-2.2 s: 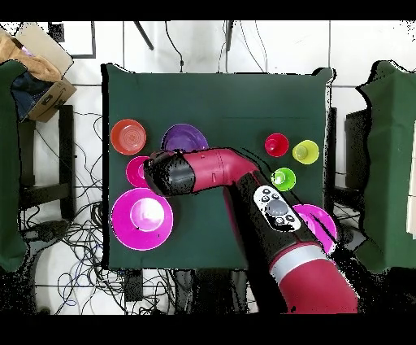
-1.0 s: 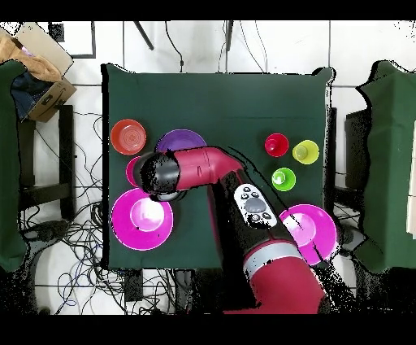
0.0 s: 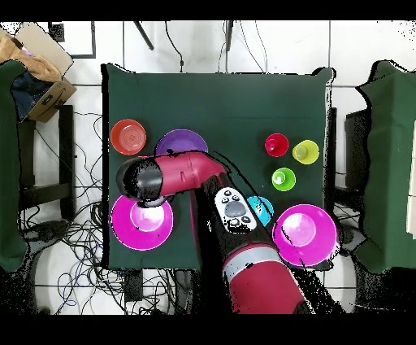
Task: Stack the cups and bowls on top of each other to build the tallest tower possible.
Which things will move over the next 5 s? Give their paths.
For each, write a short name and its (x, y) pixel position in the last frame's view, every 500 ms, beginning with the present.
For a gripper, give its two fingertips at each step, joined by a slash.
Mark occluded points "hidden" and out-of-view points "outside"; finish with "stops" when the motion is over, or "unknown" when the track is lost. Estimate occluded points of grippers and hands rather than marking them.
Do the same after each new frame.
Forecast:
gripper: (145, 185)/(157, 181) (128, 188)/(142, 183) (125, 188)/(138, 183) (127, 187)/(140, 183) (128, 187)/(141, 182) (134, 184)/(147, 180) (137, 183)/(150, 179) (140, 182)/(154, 178) (155, 176)/(169, 174) (155, 176)/(169, 173) (145, 177)/(159, 174)

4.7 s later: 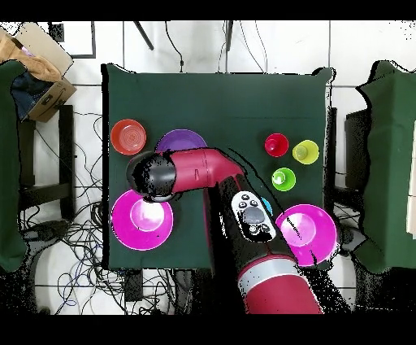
orange bowl: (128, 137) (128, 137) (128, 137) (128, 137) (128, 137) (128, 137) (128, 137) (128, 137) (129, 138) (129, 133) (129, 122)
gripper: (151, 177)/(165, 175) (140, 163)/(153, 160) (120, 132)/(134, 129) (112, 135)/(126, 131) (107, 136)/(120, 132) (119, 136)/(131, 133) (128, 132)/(140, 128) (127, 130)/(138, 126) (132, 126)/(143, 122) (138, 123)/(149, 118) (143, 118)/(148, 116)

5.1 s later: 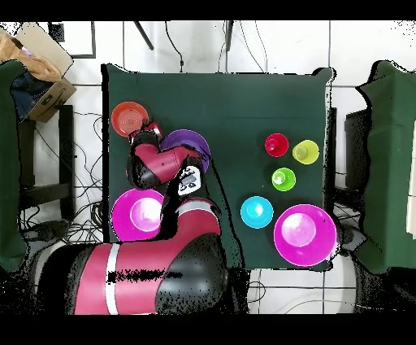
orange bowl: (129, 119) (130, 117) (132, 116) (129, 121) hidden hidden (138, 121) (172, 135) (158, 140) (151, 143) (159, 140)
gripper: (144, 117)/(147, 116) (145, 113)/(145, 113) (146, 111)/(146, 111) (141, 110)/(141, 110) (129, 98)/(129, 98) (125, 91)/(125, 91) (165, 108)/(165, 108) (195, 123)/(195, 123) (177, 128)/(177, 128) (166, 129)/(166, 129) (178, 126)/(178, 126)

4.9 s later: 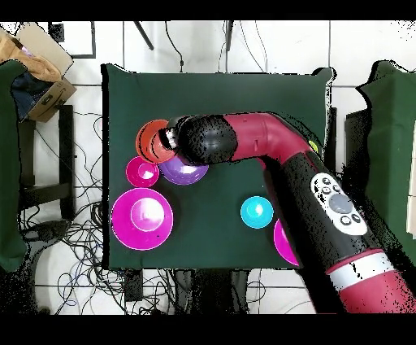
orange bowl: (157, 141) (166, 137) (168, 141) (176, 145) (183, 151) (183, 156) stops
gripper: (177, 127)/(177, 127) (186, 122)/(186, 122) (184, 127)/(184, 127) (190, 129)/(190, 129) (195, 136)/(195, 136) (185, 143)/(194, 134) (176, 142)/(186, 133) (158, 139)/(167, 129) (140, 132)/(150, 121) (158, 125)/(169, 114) (167, 123)/(178, 112)

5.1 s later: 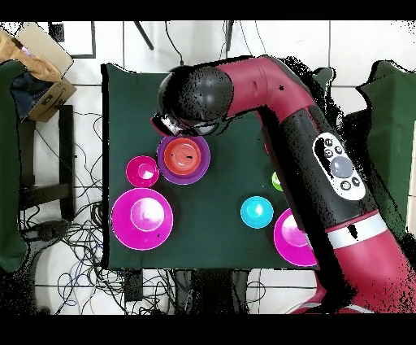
gripper: (168, 123)/(179, 112) (172, 124)/(184, 113) (185, 125)/(196, 115) (212, 127)/(223, 116) (220, 131)/(229, 119) (230, 131)/(238, 118) (246, 126)/(252, 112) (260, 120)/(265, 105) (265, 117)/(270, 102) (267, 116)/(272, 101) (289, 122)/(294, 107)

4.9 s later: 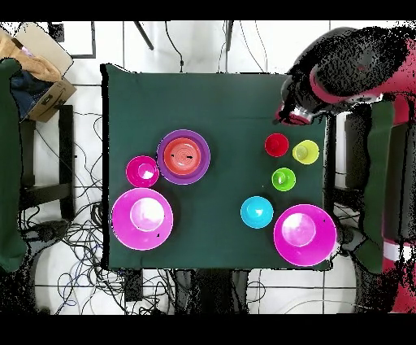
gripper: (283, 120)/(288, 105) (306, 134)/(312, 120) (305, 143)/(311, 129) (295, 140)/(301, 126) (287, 134)/(293, 121) (289, 139)/(295, 126) (289, 145)/(295, 132) (295, 143)/(301, 129) (302, 144)/(308, 131) (304, 166)/(310, 153) (301, 176)/(306, 163)

